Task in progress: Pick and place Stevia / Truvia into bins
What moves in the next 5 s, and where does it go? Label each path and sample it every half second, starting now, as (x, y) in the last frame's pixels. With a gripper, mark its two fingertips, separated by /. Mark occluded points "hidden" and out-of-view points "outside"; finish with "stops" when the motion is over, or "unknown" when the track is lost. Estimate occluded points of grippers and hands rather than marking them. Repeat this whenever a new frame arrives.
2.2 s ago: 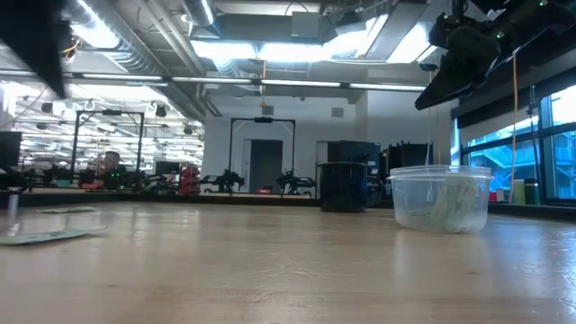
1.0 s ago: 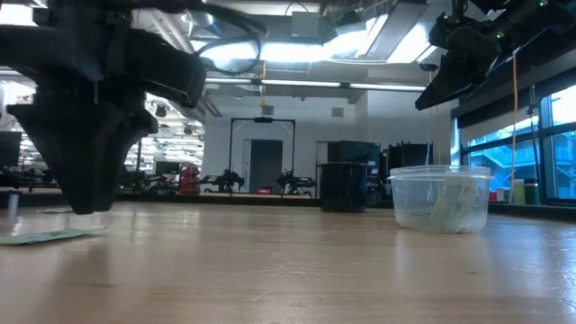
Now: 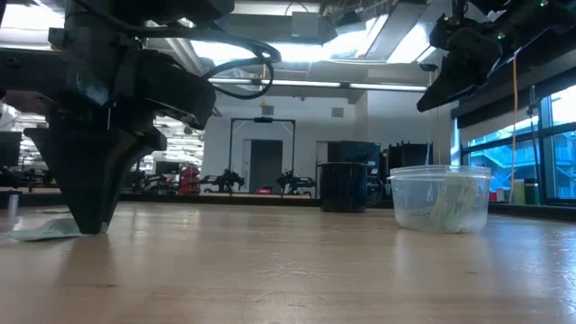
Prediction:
green sweetener packet: (56, 229) (56, 229) (32, 157) hidden hidden hidden hidden hidden hidden hidden hidden
robot's left gripper: (85, 247)/(80, 249) (89, 231)/(88, 231) (70, 144)/(70, 144) outside outside outside outside outside outside (8, 73)/(20, 74) (98, 101)/(107, 104)

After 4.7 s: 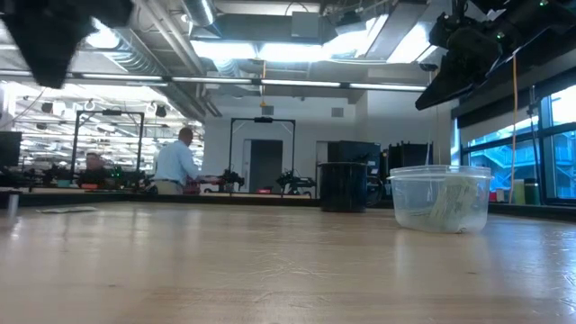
green sweetener packet: (68, 210) (68, 210) (68, 210) (68, 210) (68, 209) (68, 208) (64, 205) (60, 201) (64, 142) hidden hidden
robot's left gripper: (45, 85)/(55, 88) (117, 108)/(125, 111) (112, 157)/(122, 161) (104, 191)/(112, 194) (101, 196)/(107, 200) (89, 214)/(92, 218) (90, 215)/(91, 217) (91, 208)/(91, 208) (101, 154)/(101, 154) (17, 50)/(17, 49) outside

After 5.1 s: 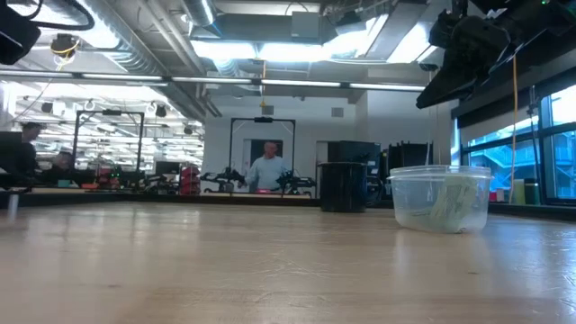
robot's left gripper: outside outside outside (68, 73)/(72, 62) (172, 37)/(174, 32) (175, 46)/(176, 42) (151, 54)/(150, 49) (153, 80)/(152, 76) (154, 86)/(154, 83) stops
robot's right gripper: (418, 102)/(417, 106) (418, 102)/(417, 106) (418, 102)/(417, 106) (409, 91)/(408, 95) (406, 51)/(402, 59) (421, 46)/(417, 53) (448, 42)/(442, 50) (477, 26)/(469, 36) (472, 38)/(466, 47) (446, 75)/(444, 82) (443, 92)/(443, 98)

